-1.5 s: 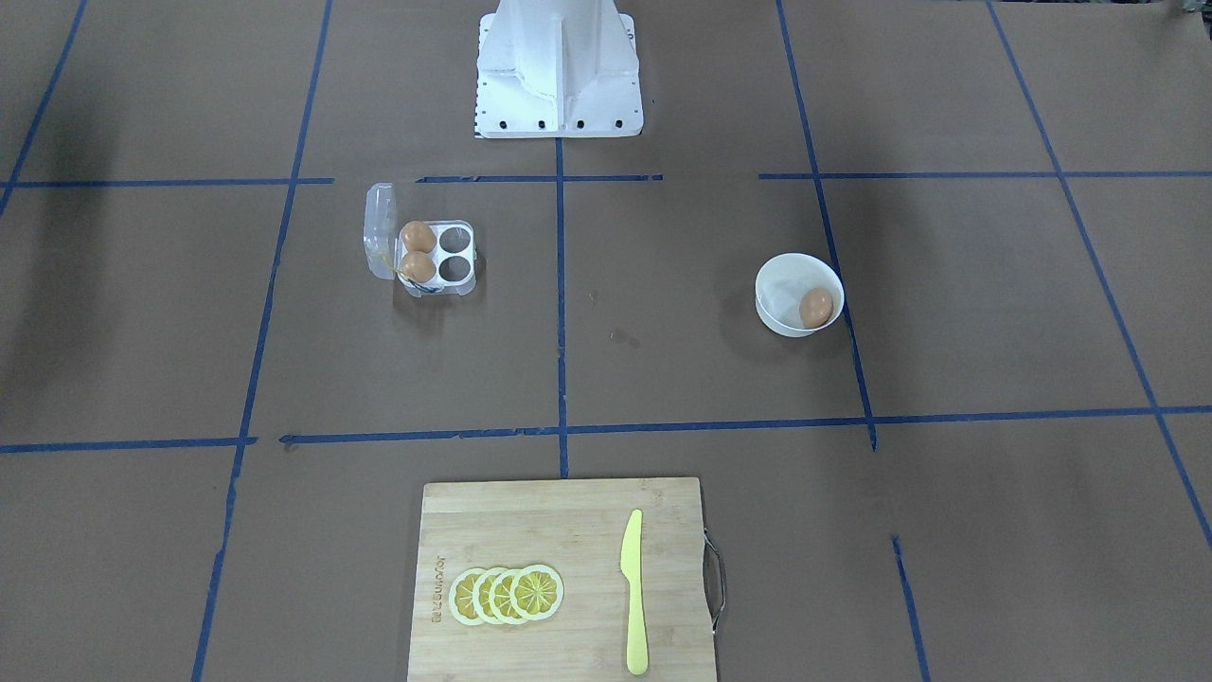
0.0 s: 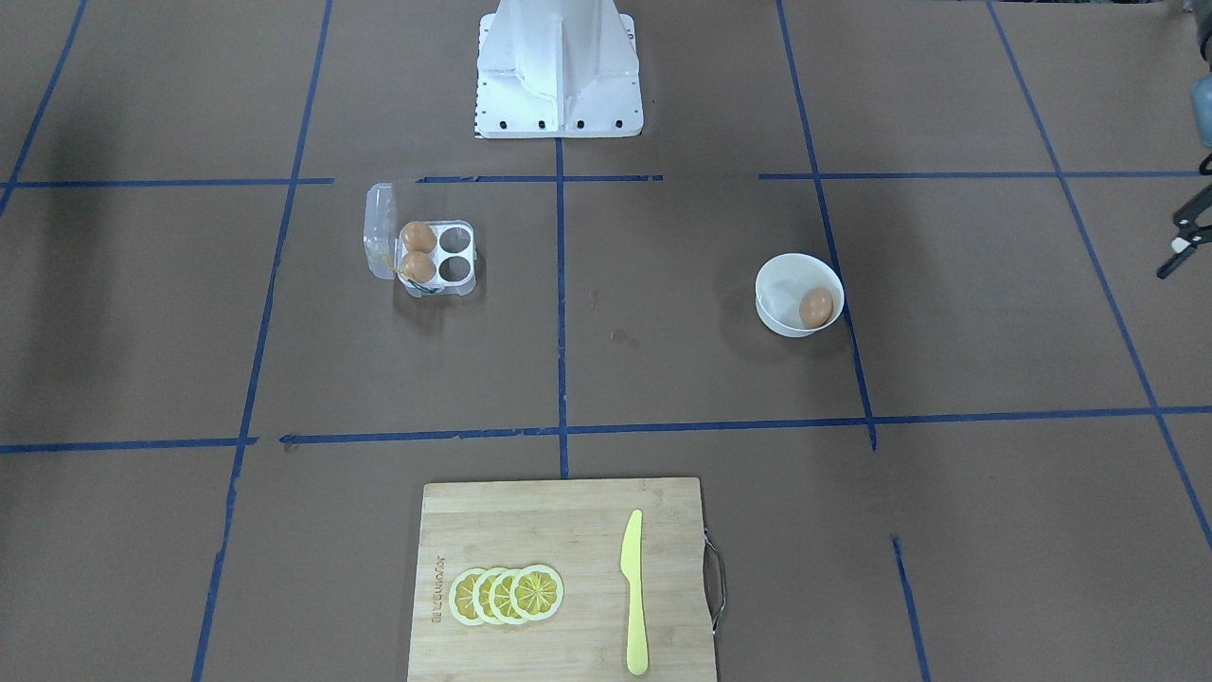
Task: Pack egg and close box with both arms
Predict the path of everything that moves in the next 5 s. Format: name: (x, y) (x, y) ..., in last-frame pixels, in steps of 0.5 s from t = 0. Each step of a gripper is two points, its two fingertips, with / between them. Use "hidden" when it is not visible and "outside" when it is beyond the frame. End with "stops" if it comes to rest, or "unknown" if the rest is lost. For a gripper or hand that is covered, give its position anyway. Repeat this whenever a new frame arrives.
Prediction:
robot's left gripper: outside/(1167, 280) (1050, 307)/(987, 254) (925, 297)/(864, 263) (880, 294)/(818, 271) (847, 292)/(792, 276) (837, 302)/(786, 289) (833, 303)/(783, 291) (830, 303)/(780, 290) (825, 302)/(775, 289) stops

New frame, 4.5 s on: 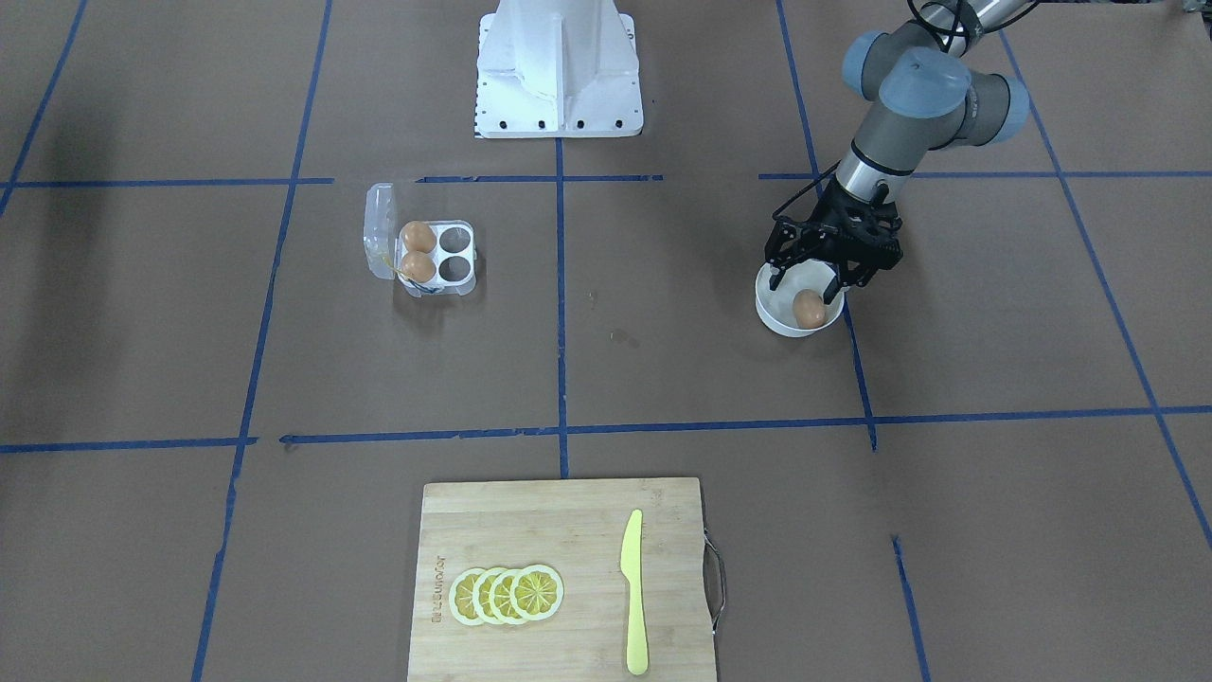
brown egg: (809, 309) (806, 310) (804, 310) (802, 310) (801, 309) (801, 311) (801, 313) (802, 318) (805, 325) (808, 333) (809, 335)
robot's left gripper: (821, 301)/(772, 288) (819, 301)/(772, 291) (821, 307)/(779, 301) (822, 308)/(779, 302) (820, 309)/(777, 304) (810, 312)/(767, 308) (814, 315)/(773, 312) stops

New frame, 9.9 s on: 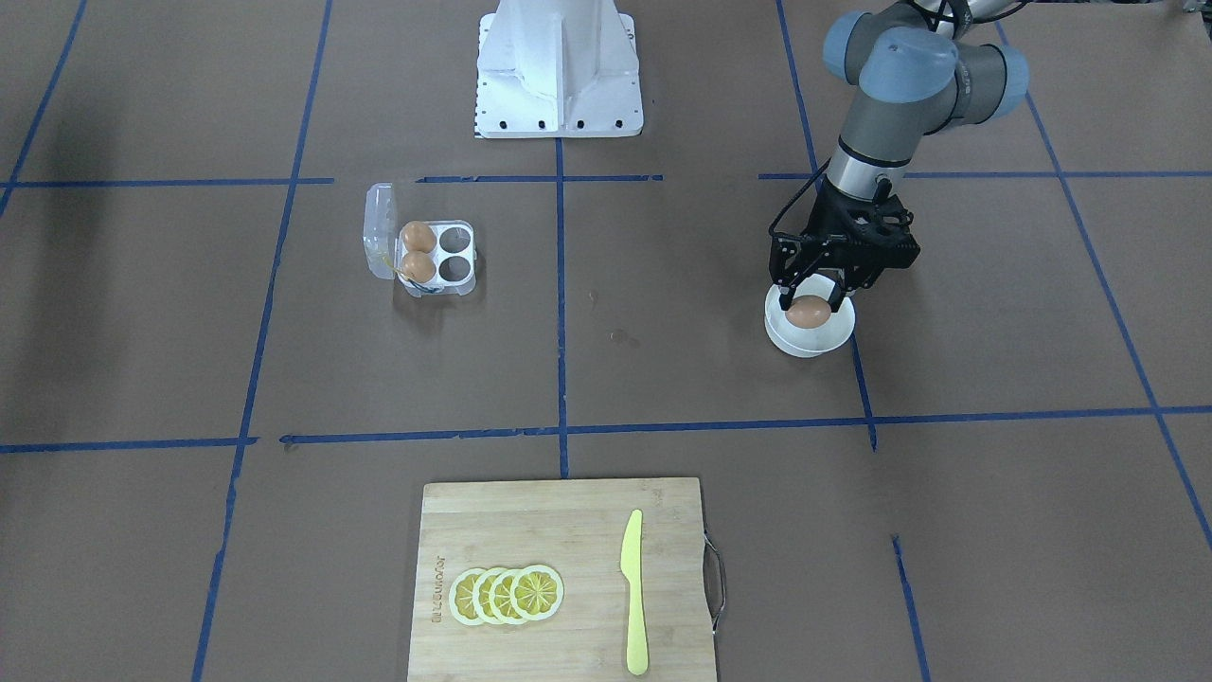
brown egg: (809, 311) (772, 291) (723, 275) (637, 231) (548, 197) (496, 207) (455, 214) (451, 216) (446, 217) (447, 225) (450, 234)
robot's left gripper: (828, 310)/(785, 308) (802, 287)/(759, 279) (746, 276)/(709, 258) (648, 242)/(620, 215) (551, 200)/(526, 169) (490, 212)/(462, 184) (464, 226)/(434, 202) (454, 227)/(424, 205) stops

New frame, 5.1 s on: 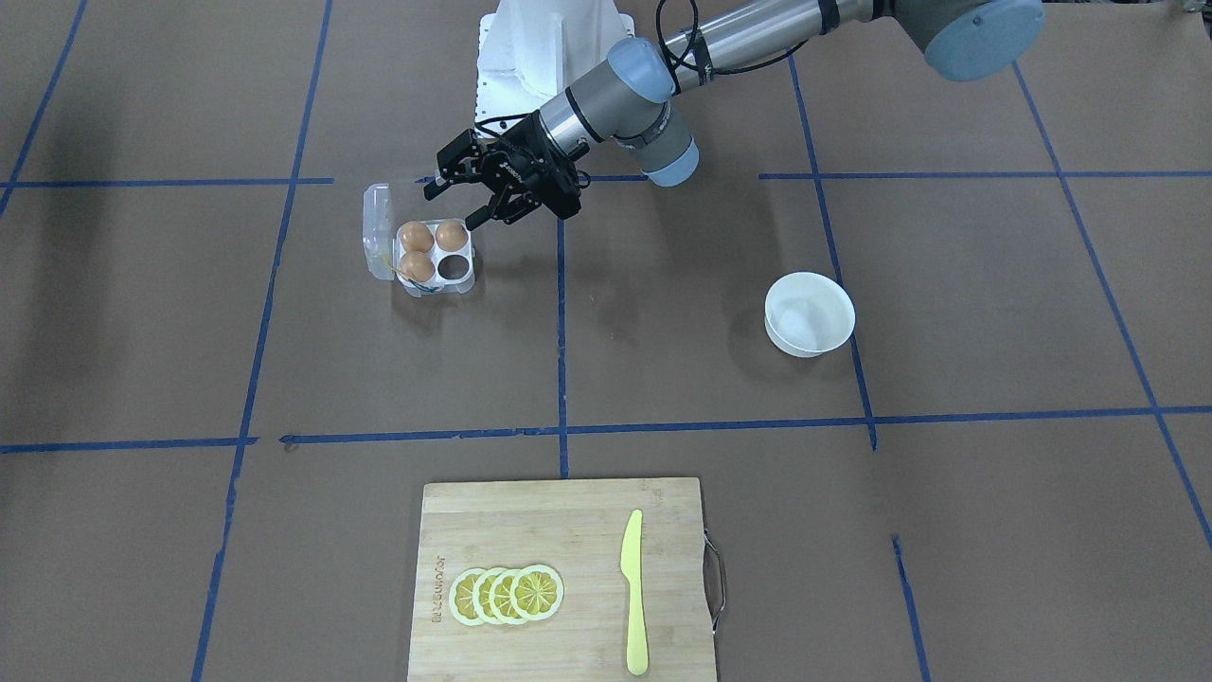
robot's left gripper: (459, 224)/(421, 194) (494, 223)/(442, 187) (637, 269)/(574, 240) (883, 329)/(810, 300) (1210, 361)/(1120, 329) outside outside outside stops
robot's right gripper: outside outside outside outside outside outside outside outside (41, 231)/outside (219, 238)/(147, 247) (386, 236)/(321, 243)

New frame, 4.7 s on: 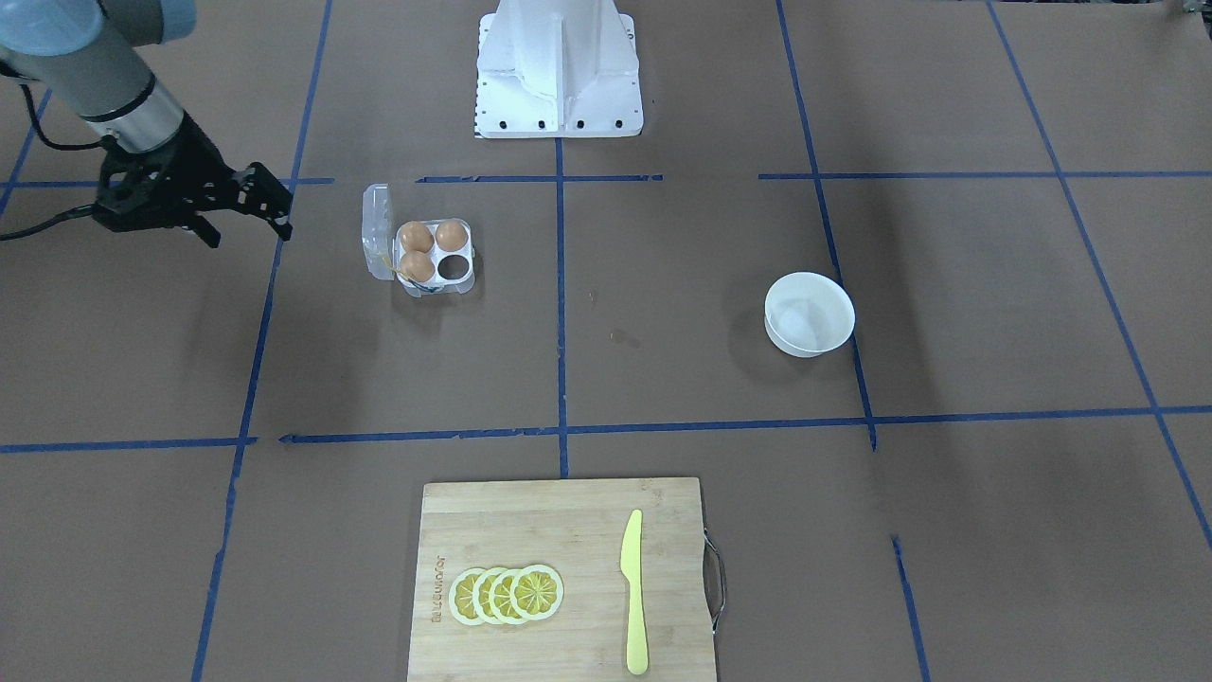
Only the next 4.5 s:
robot's right gripper: (281, 238)/(212, 246) (423, 233)/(359, 241) (424, 242)/(356, 245) (304, 270)/(223, 275) (14, 302)/outside outside outside outside stops

